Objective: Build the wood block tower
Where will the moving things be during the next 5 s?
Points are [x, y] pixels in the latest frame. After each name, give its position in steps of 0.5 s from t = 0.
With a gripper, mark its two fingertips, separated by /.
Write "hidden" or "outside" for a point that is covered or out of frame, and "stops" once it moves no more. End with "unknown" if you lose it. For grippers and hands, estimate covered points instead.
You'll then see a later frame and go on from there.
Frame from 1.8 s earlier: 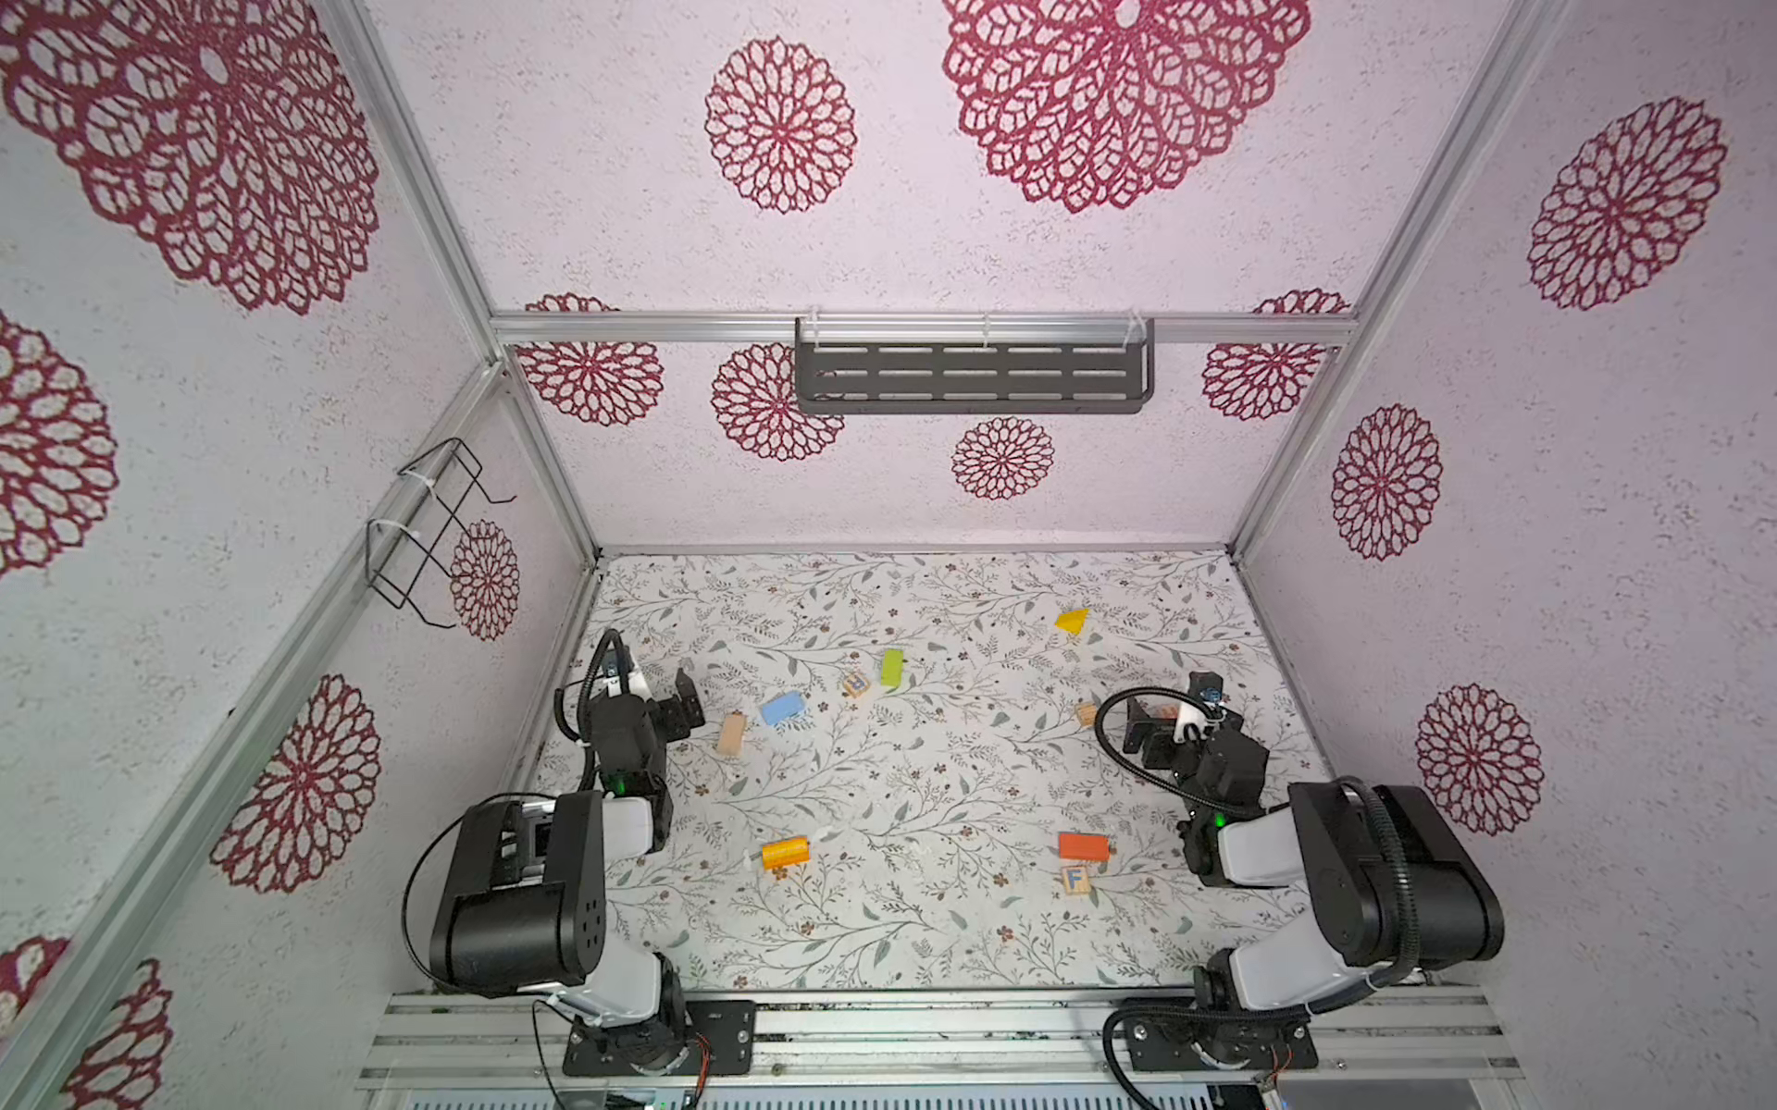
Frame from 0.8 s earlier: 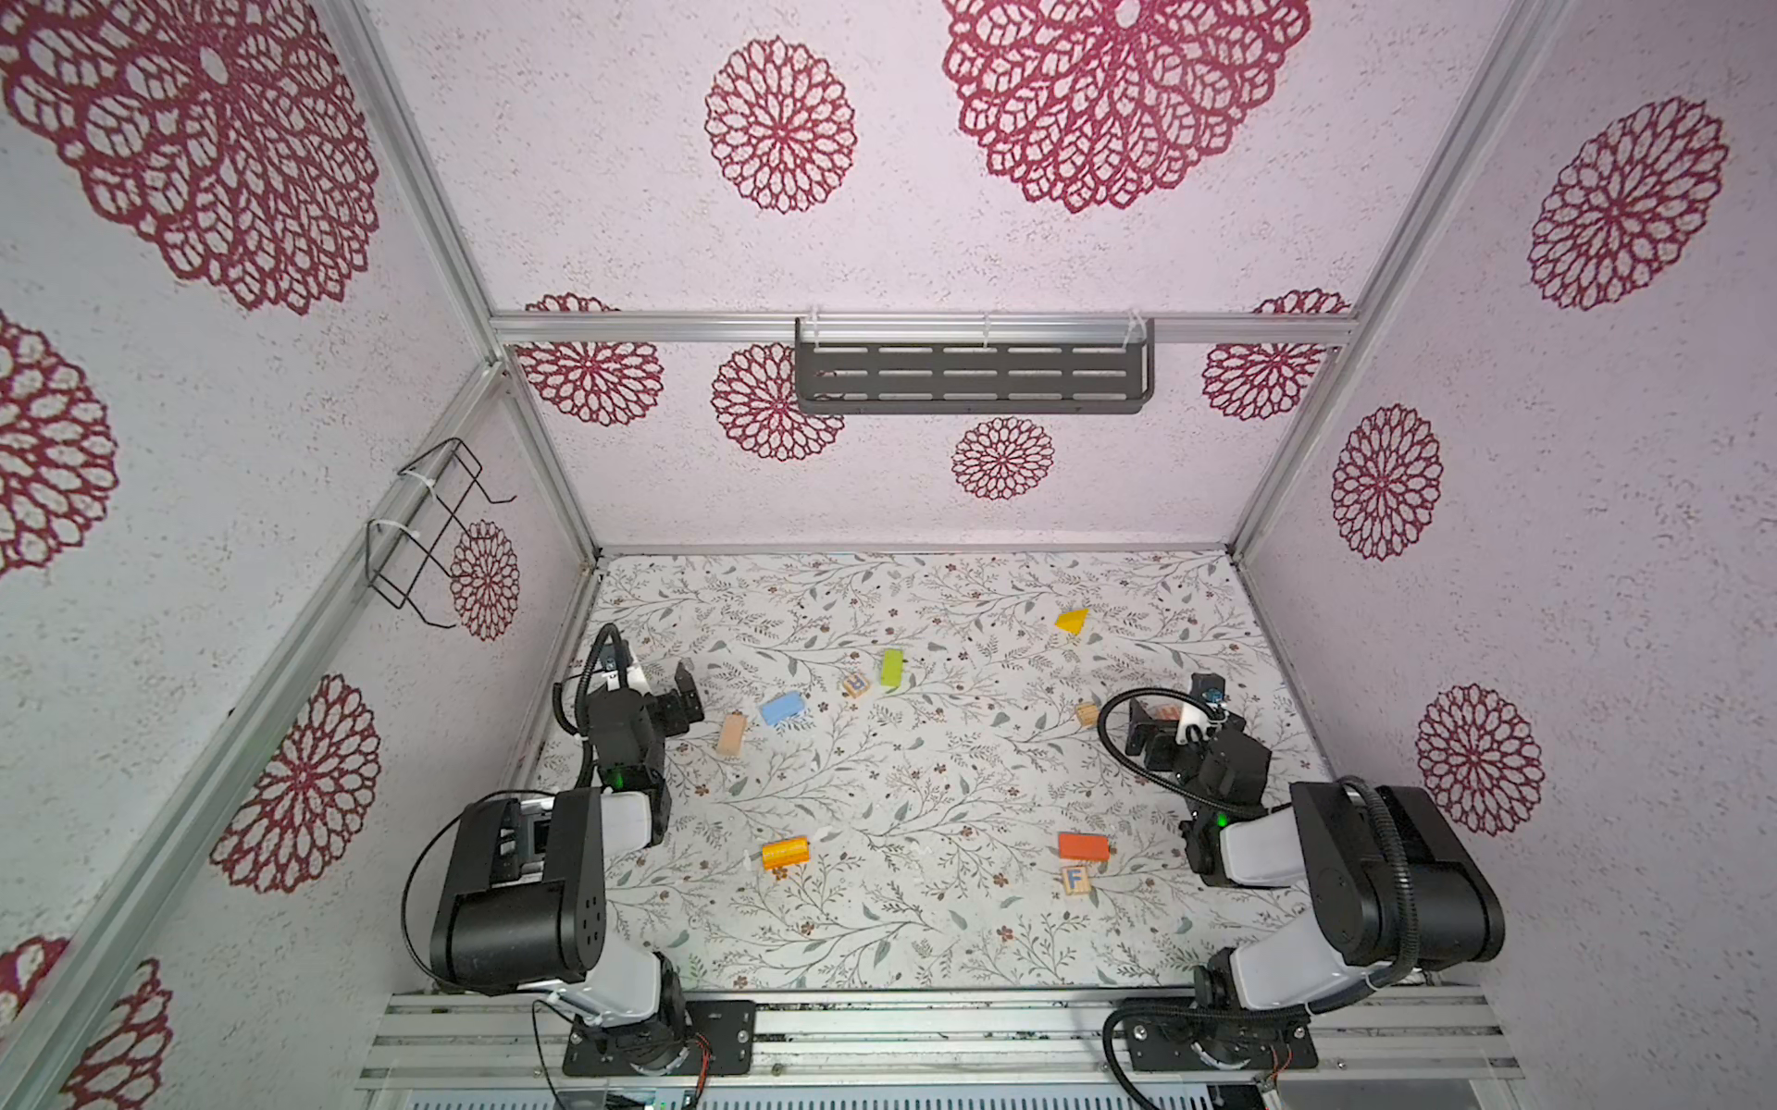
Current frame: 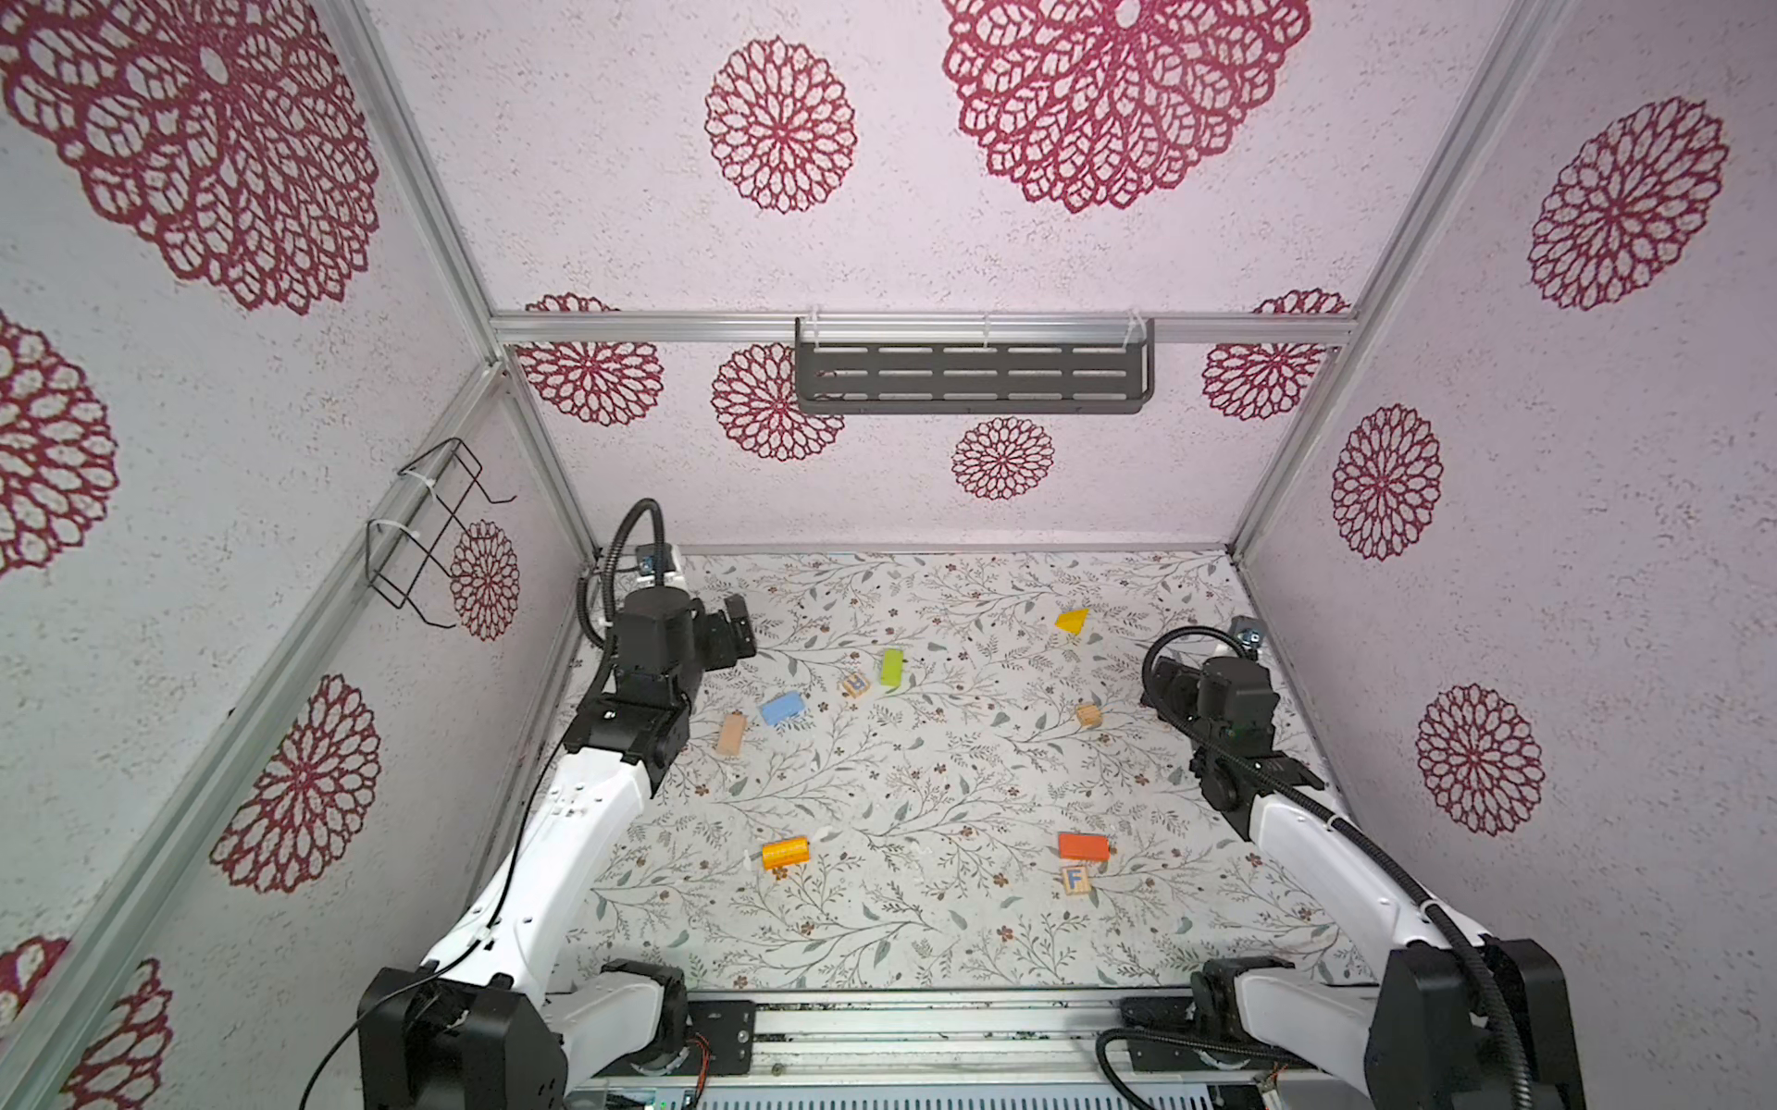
orange cylinder block: [786, 852] [786, 852] [786, 852] [786, 852] [786, 852] [786, 852] [786, 852] [782, 848] [794, 836] [842, 806] [916, 764]
robot's left gripper: [662, 615]/[737, 601] [679, 706]/[752, 678] [630, 714]/[685, 665] [601, 730]/[652, 677] [595, 740]/[643, 685] [600, 746]/[648, 692] [602, 745]/[650, 691] [605, 744]/[652, 690] [619, 718]/[669, 668] [650, 686]/[708, 640] [707, 687]/[771, 650]
robot's right gripper: [1162, 663]/[1236, 686] [1027, 691]/[1088, 678] [904, 765]/[937, 717] [830, 804]/[845, 749] [801, 839]/[808, 788] [789, 864]/[794, 816] [789, 866]/[793, 830] [786, 861]/[788, 840] [800, 853]/[804, 831] [841, 819]/[851, 797] [910, 759]/[930, 746]

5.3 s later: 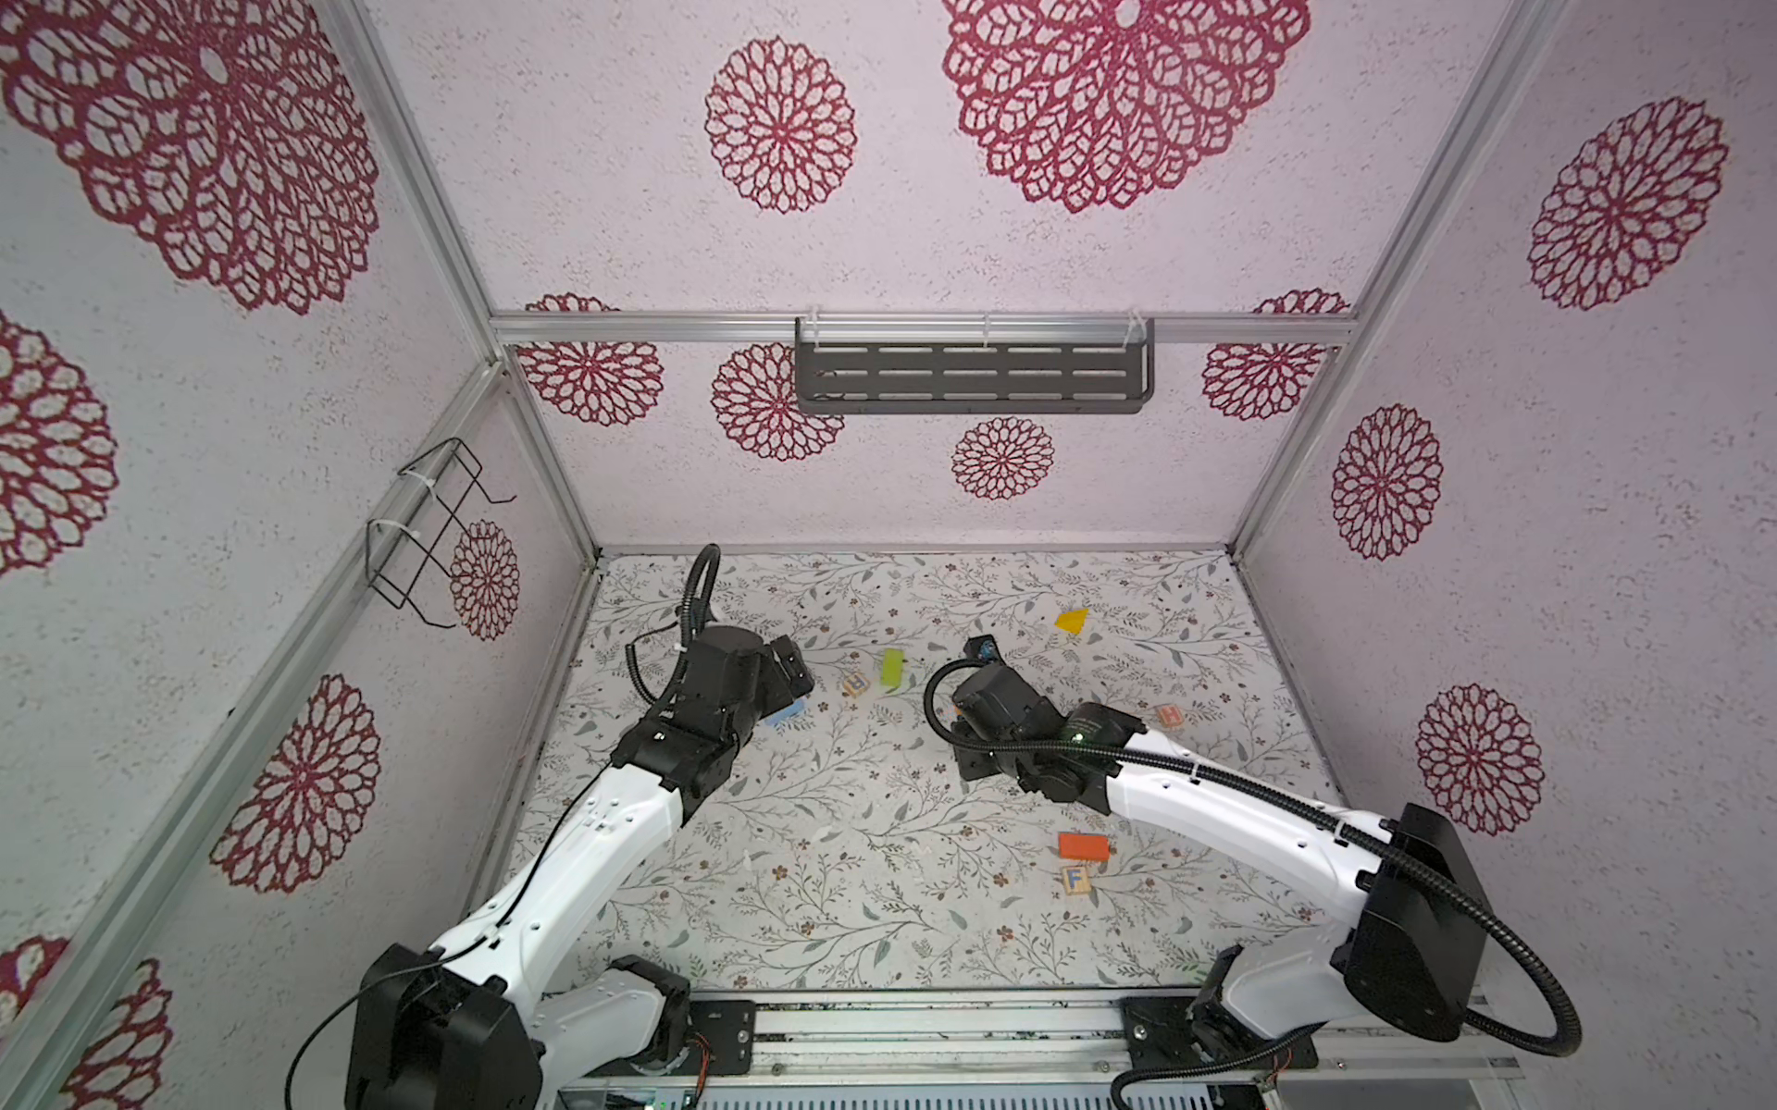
robot's left gripper: [733, 682]/[797, 650] [752, 696]/[816, 667] [748, 719]/[812, 692] [752, 729]/[817, 705] [752, 731]/[817, 709] [753, 731]/[818, 710] [757, 693]/[827, 676] [737, 679]/[812, 687] [758, 690]/[821, 713] [749, 700]/[804, 723] [748, 675]/[796, 702]
robot's right gripper: [963, 732]/[985, 726] [979, 742]/[1000, 741] [970, 751]/[991, 750] [967, 748]/[988, 748] [971, 752]/[992, 752] [972, 760]/[1002, 760] [988, 693]/[1034, 691] [999, 632]/[1051, 629] [1001, 652]/[1044, 651] stops

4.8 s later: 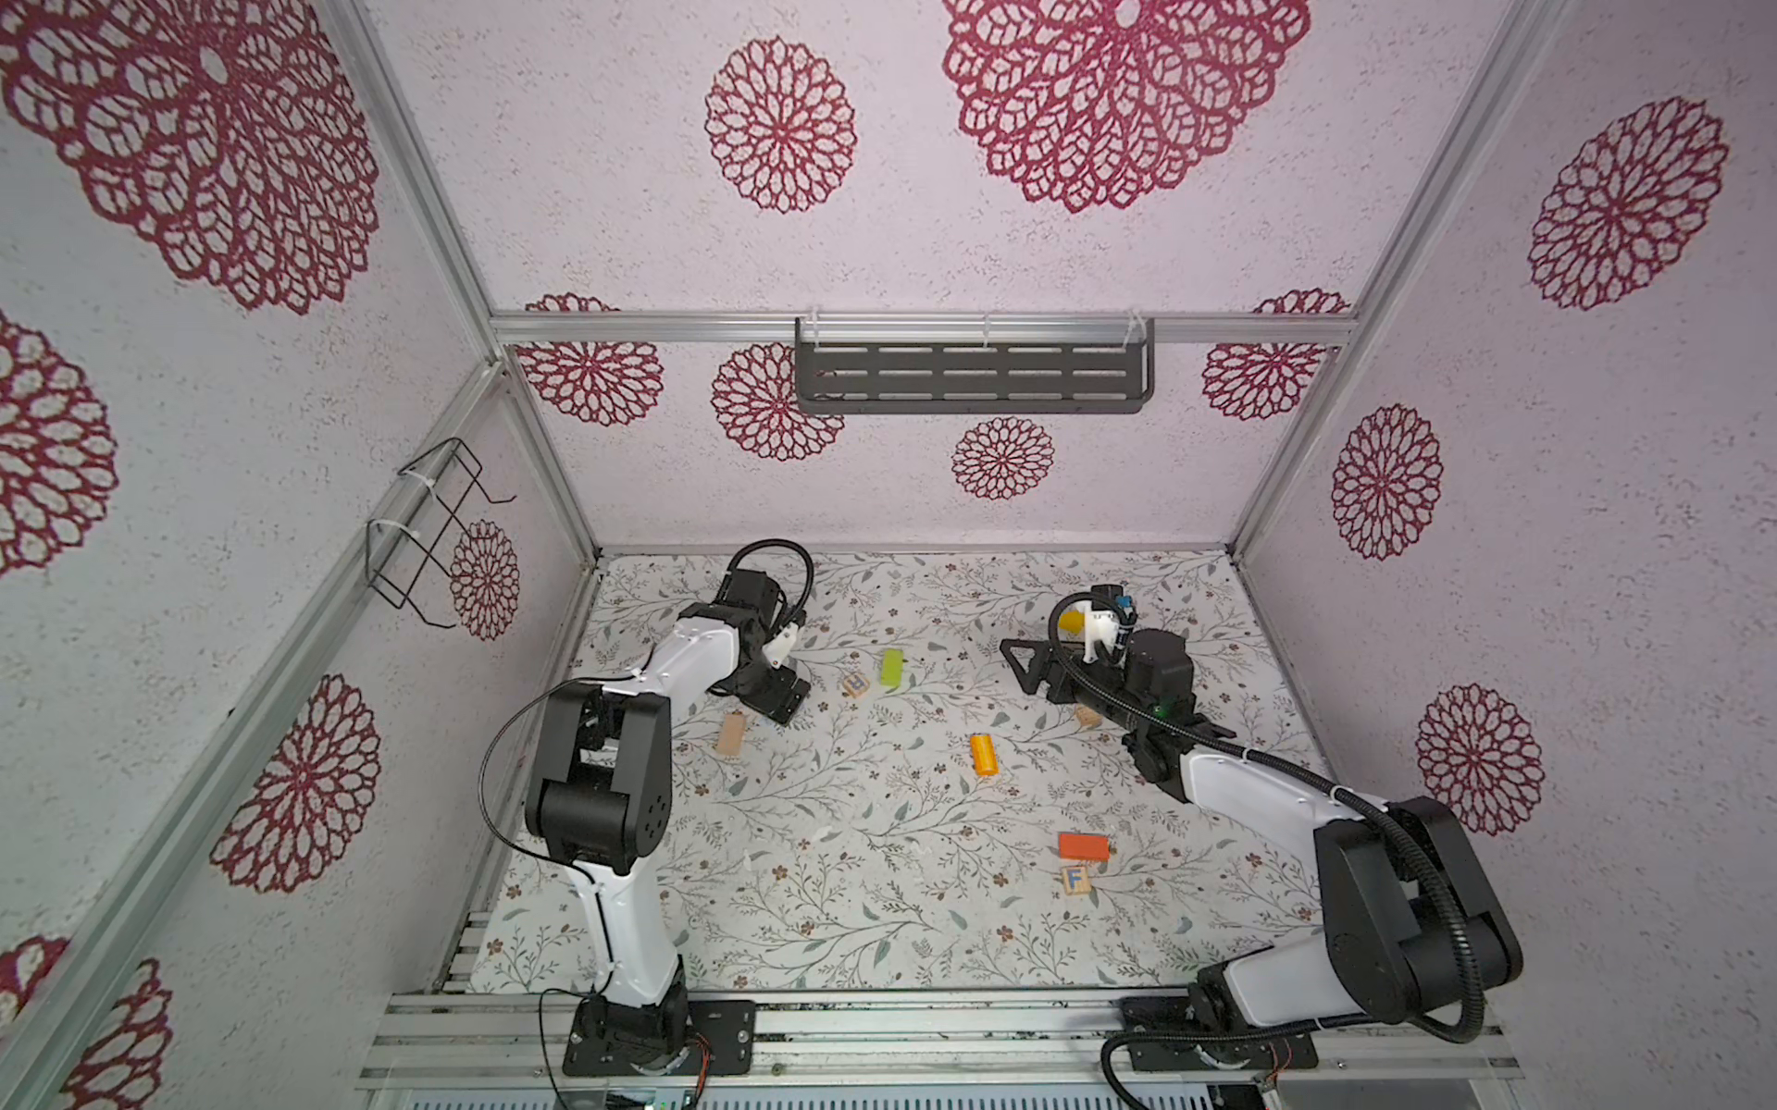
light blue block: hidden hidden hidden hidden [778, 710] [802, 706] [861, 705] [892, 740] [900, 755] stops
robot's left gripper: [743, 685]/[794, 713] [756, 689]/[801, 715] [761, 705]/[798, 727] [769, 701]/[797, 716] [779, 707]/[794, 716] [793, 699]/[808, 708] [867, 685]/[887, 694] [899, 716]/[922, 719] [881, 722]/[928, 726] [752, 727]/[823, 705] [716, 741]/[781, 711]
robot's right gripper: [1004, 644]/[1044, 645] [1004, 645]/[1043, 648] [1004, 646]/[1042, 650] [1004, 647]/[1041, 651] [1005, 647]/[1042, 651] [1008, 647]/[1046, 653] [1041, 640]/[1092, 650] [1082, 673]/[1143, 692] [1082, 696]/[1145, 712] [1013, 703]/[1066, 703] [915, 720]/[958, 711]

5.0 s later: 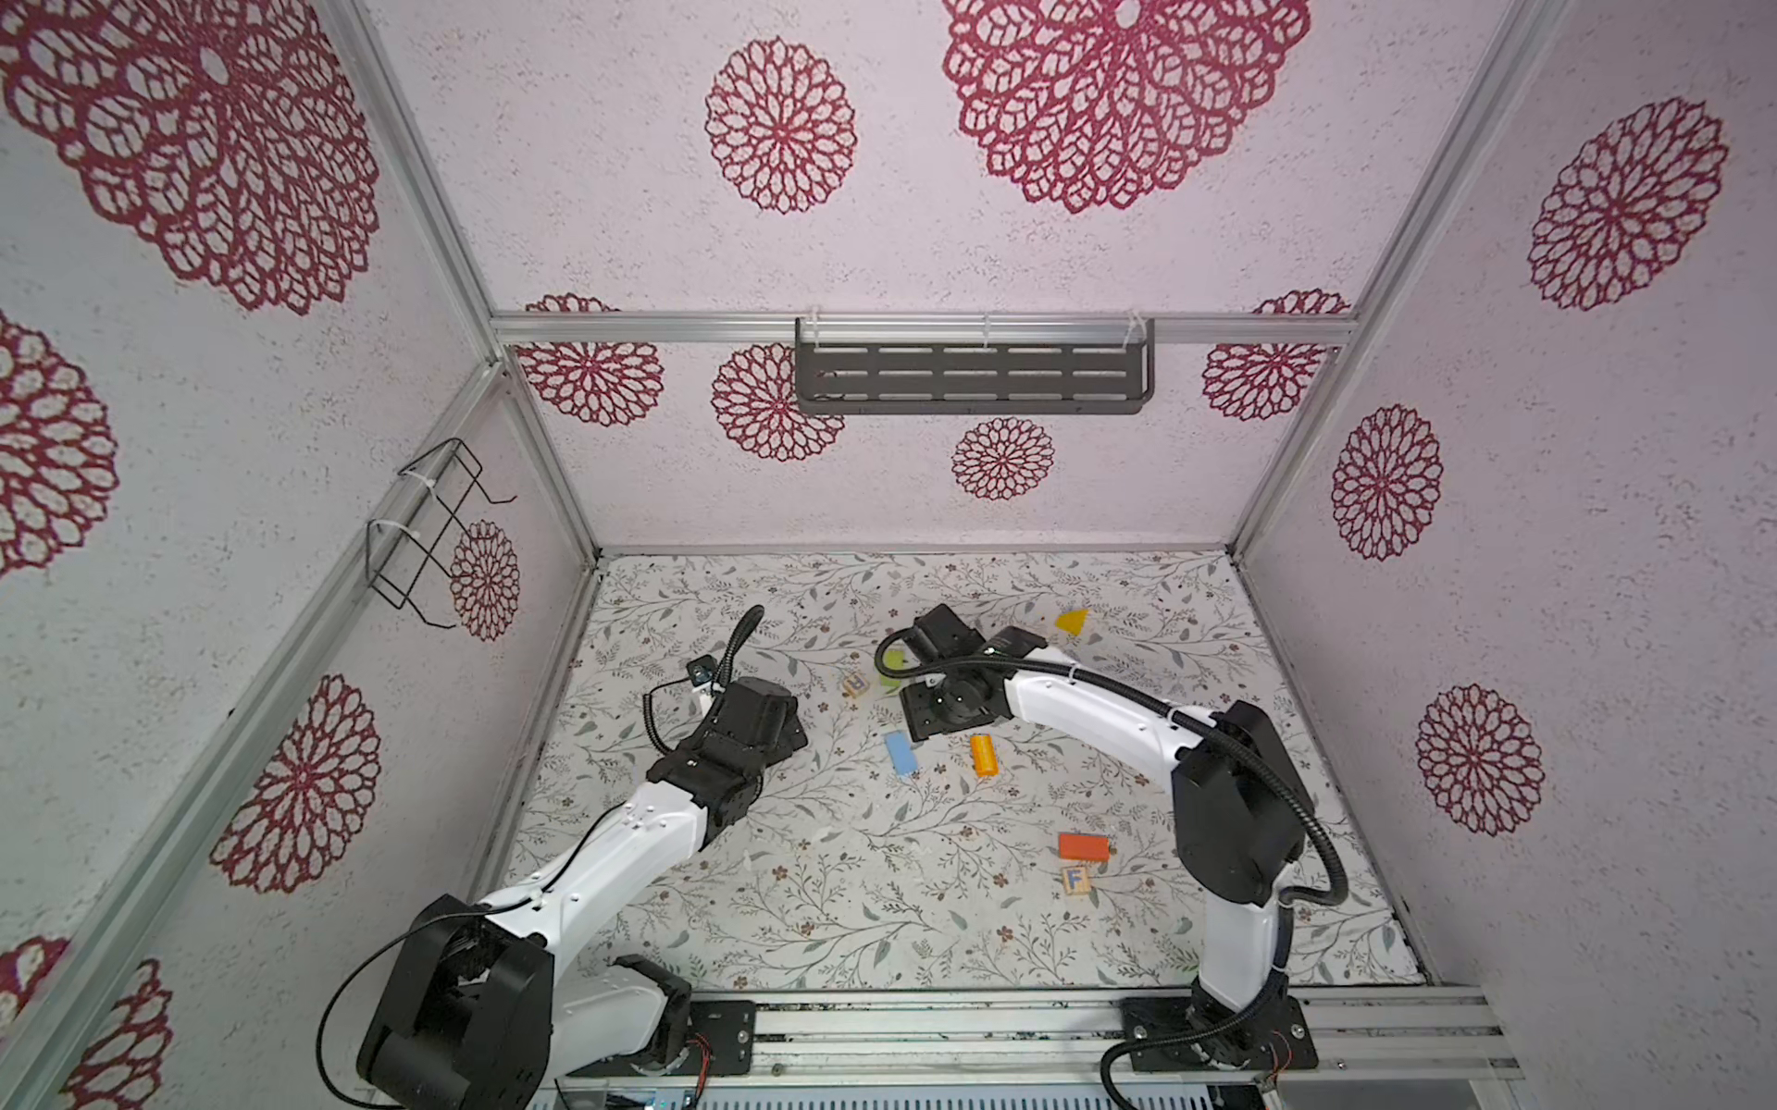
light blue block: [900, 755] [900, 755] [900, 755] hidden hidden hidden hidden hidden hidden hidden [955, 760]
robot's right gripper: [911, 721]/[954, 711] [889, 748]/[932, 733] [887, 760]/[924, 746] [894, 760]/[917, 751] [902, 761]/[921, 755] [937, 770]/[957, 767] [943, 769]/[962, 767] [948, 762]/[968, 761] [949, 766]/[969, 764] [936, 768]/[979, 763] [956, 720]/[994, 714]

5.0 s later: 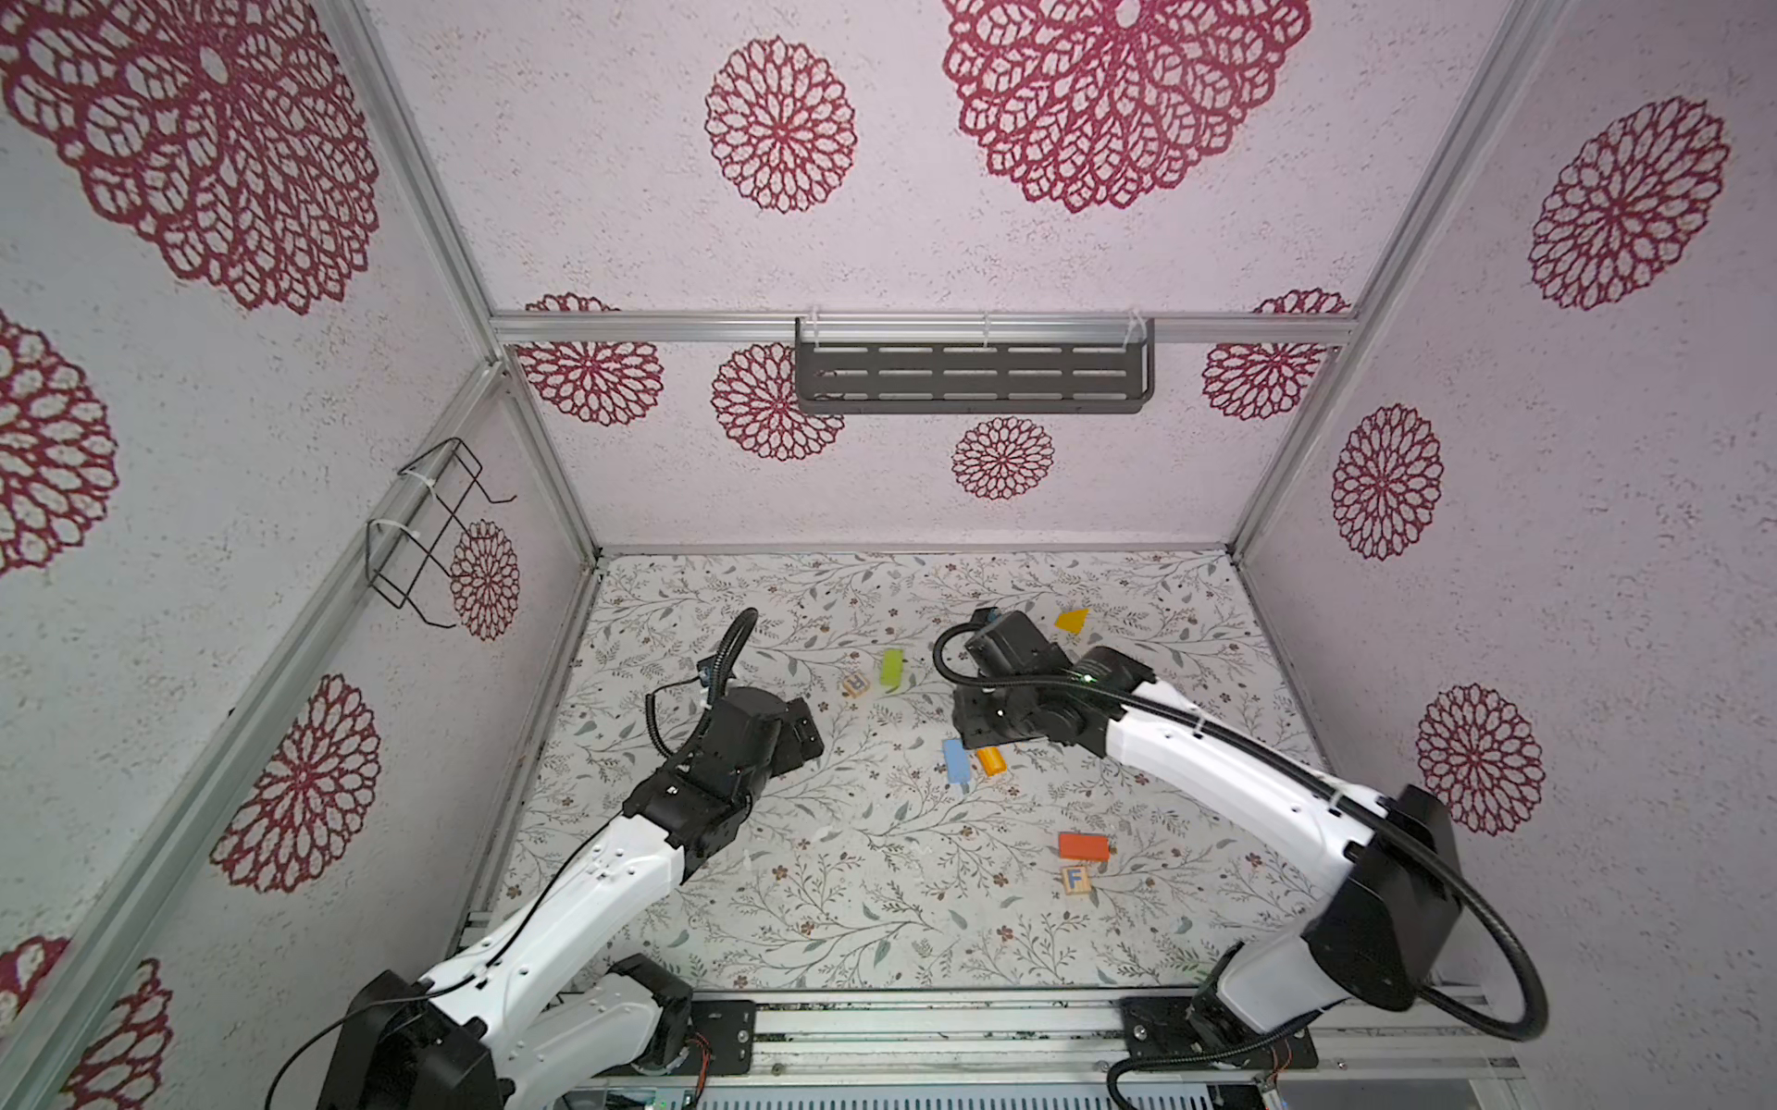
red rectangular block: [1083, 846] [1083, 846] [1083, 846] [1083, 846] [1083, 846] [1083, 846] [1083, 846] [1084, 849] [1085, 851] hidden [1027, 741]
robot's left gripper: [739, 737]/[806, 711] [733, 766]/[798, 745] [750, 772]/[820, 753] [773, 755]/[841, 737] [788, 750]/[855, 734] [793, 748]/[860, 734] [790, 749]/[857, 734] [788, 750]/[854, 734] [786, 751]/[853, 735] [783, 752]/[851, 737] [778, 730]/[845, 713]
robot's right gripper: [955, 720]/[994, 714] [1055, 811]/[1109, 808] [1067, 819]/[1132, 825] [1055, 832]/[1114, 836] [1043, 831]/[1100, 834] [1051, 833]/[1105, 837] [1057, 837]/[1105, 842] [1058, 847]/[1111, 851] [1061, 849]/[1108, 852] [1048, 798]/[1095, 799] [1009, 739]/[1054, 735]

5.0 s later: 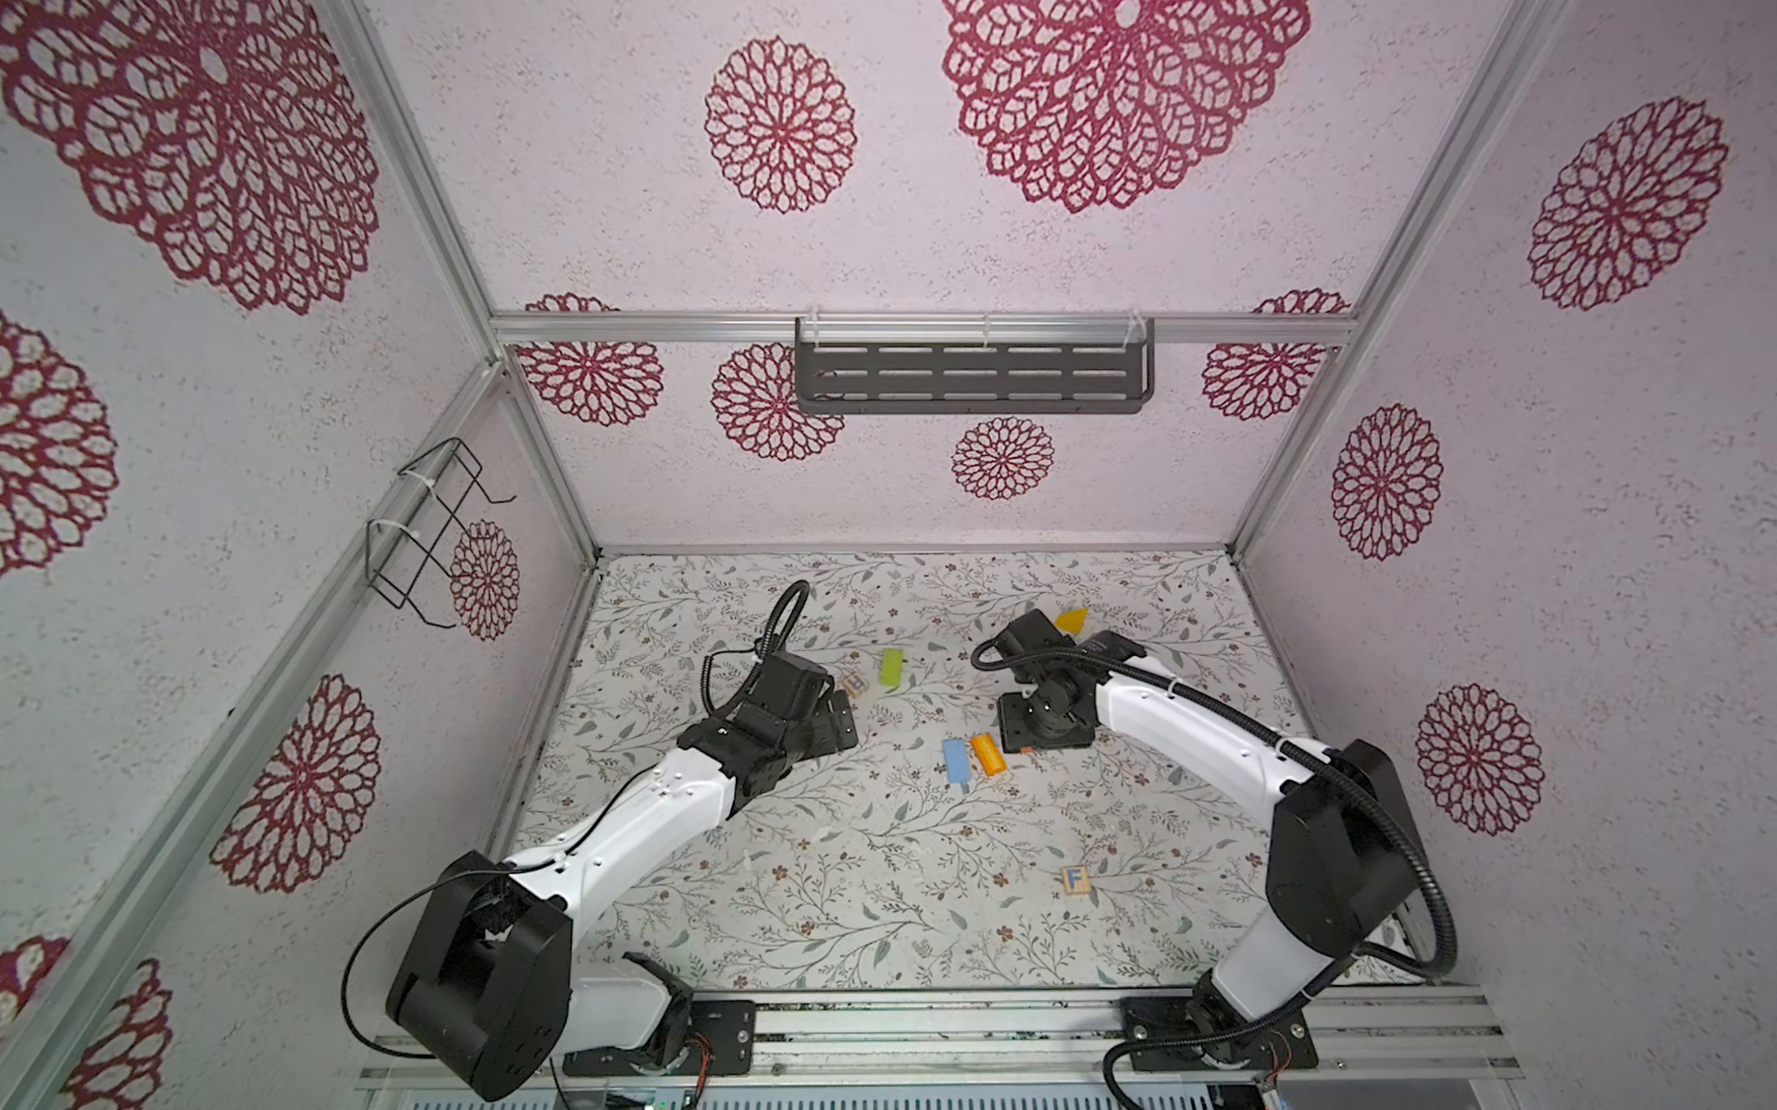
red rectangular block: [1027, 741] [981, 729] [966, 734] stops
robot's left gripper: [778, 730]/[845, 713] [779, 734]/[845, 717] [778, 745]/[843, 727] [779, 745]/[844, 727] [779, 746]/[844, 727] [776, 740]/[841, 722] [788, 685]/[849, 672] [829, 647]/[884, 646] [858, 657]/[910, 661] [866, 663]/[910, 669] [882, 667]/[901, 670]
robot's right gripper: [1009, 739]/[1054, 735] [963, 725]/[1004, 719] [944, 736]/[984, 727] [945, 742]/[984, 733] [946, 742]/[986, 732] [944, 746]/[994, 733] [1001, 722]/[1057, 719] [1047, 736]/[1106, 737] stops

